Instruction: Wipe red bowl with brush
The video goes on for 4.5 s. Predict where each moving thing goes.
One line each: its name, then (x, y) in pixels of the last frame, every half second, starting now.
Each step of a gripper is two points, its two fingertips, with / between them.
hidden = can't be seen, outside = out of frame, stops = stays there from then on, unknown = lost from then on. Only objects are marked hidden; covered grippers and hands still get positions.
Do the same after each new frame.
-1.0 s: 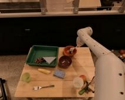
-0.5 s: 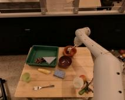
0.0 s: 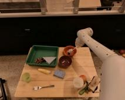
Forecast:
white dish brush: (73, 49) (77, 49) (75, 48) (71, 48) (72, 49) (76, 49) (76, 47) (74, 47) (71, 48) (73, 50)
robot's right gripper: (76, 47)/(76, 47) (80, 47)/(79, 47) (78, 46)/(77, 45) (74, 46)/(74, 46) (75, 47)/(74, 46) (79, 47)/(78, 46) (79, 45)/(79, 45) (77, 45)/(77, 44) (74, 46)/(74, 46) (76, 48)/(76, 47)

